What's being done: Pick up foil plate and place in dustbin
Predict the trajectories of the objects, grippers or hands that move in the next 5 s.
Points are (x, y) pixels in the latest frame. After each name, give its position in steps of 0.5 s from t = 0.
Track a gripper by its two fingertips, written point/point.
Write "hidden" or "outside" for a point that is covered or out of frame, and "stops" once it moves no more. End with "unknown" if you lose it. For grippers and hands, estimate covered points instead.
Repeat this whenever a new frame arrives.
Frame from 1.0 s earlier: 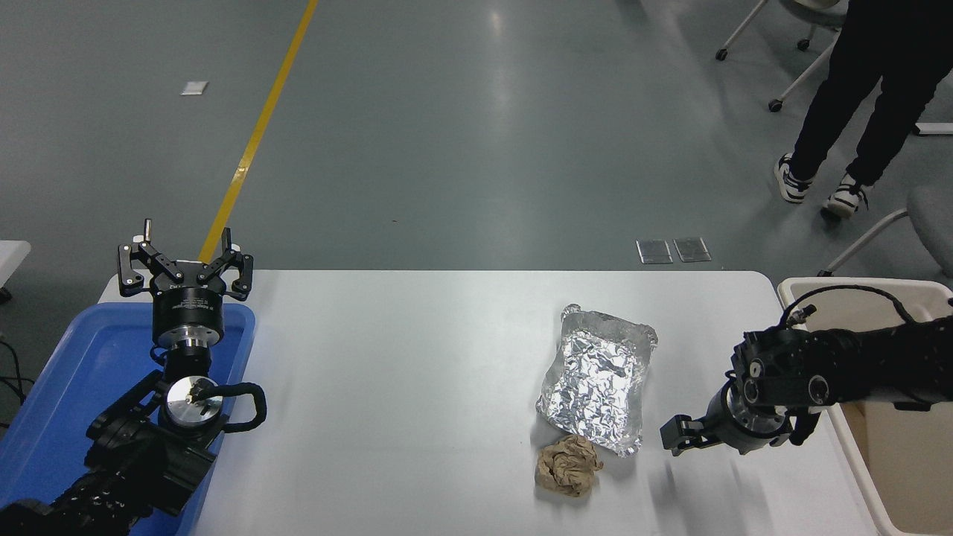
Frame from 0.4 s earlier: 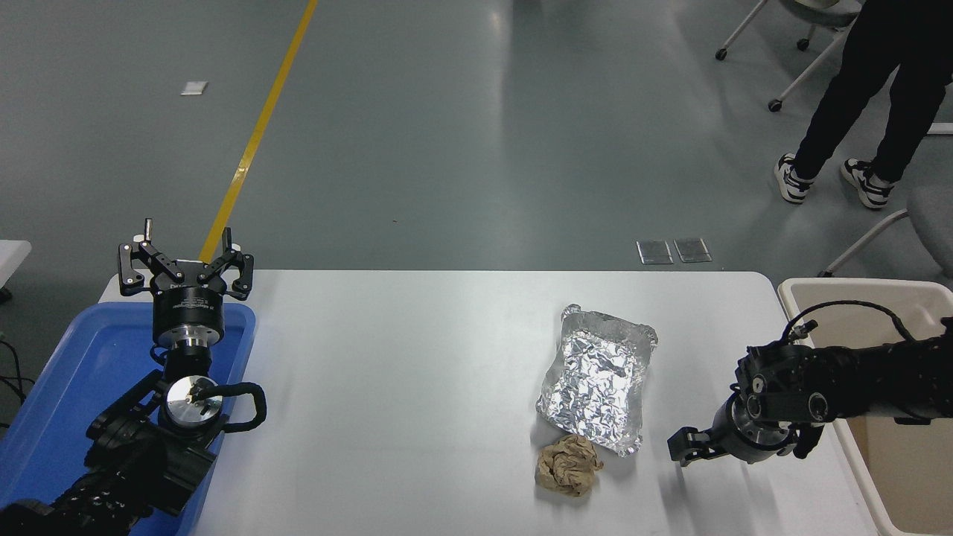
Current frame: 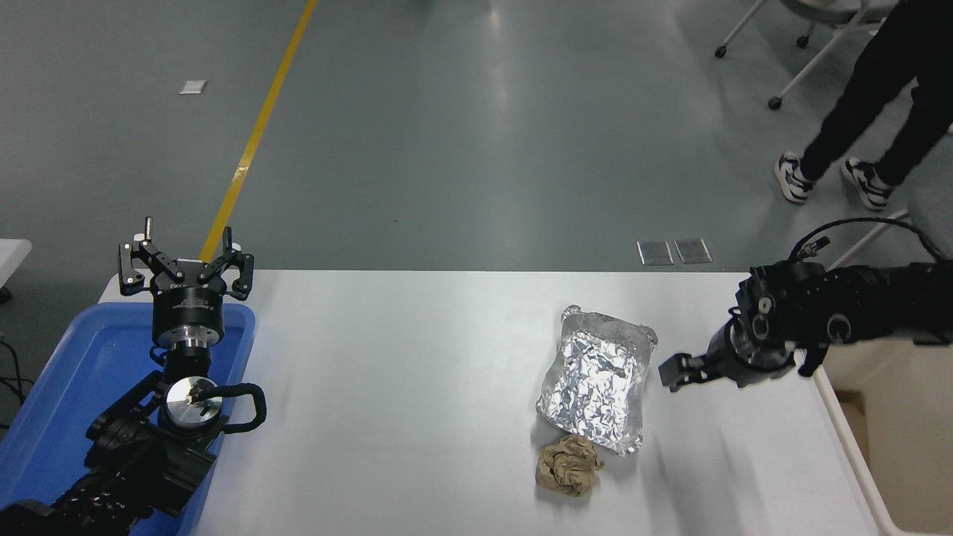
crinkled aluminium foil plate: (597, 378) (597, 378) (597, 378) (597, 378) (597, 378) (597, 378) (597, 379) (608, 379) (677, 275) (776, 156) (938, 190)
crumpled brown paper ball: (567, 466) (567, 466) (567, 466) (567, 466) (567, 466) (567, 466) (567, 466) (575, 484) stops
robot's right gripper: (678, 391)/(740, 388) (662, 258)/(736, 260) (672, 198)/(758, 202) (621, 241)/(694, 252) (602, 315)/(663, 328) (596, 363)/(650, 374) (638, 379)/(638, 379) (654, 367)/(654, 367) (731, 254)/(731, 254) (826, 124)/(826, 124) outside

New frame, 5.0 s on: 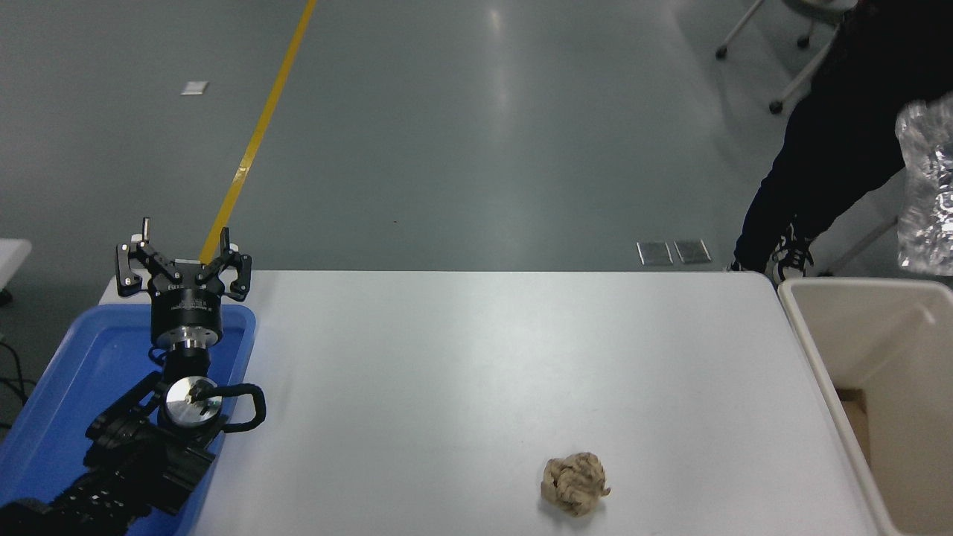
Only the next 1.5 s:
crinkled aluminium foil plate: (938, 188) (945, 301) (918, 400) hidden

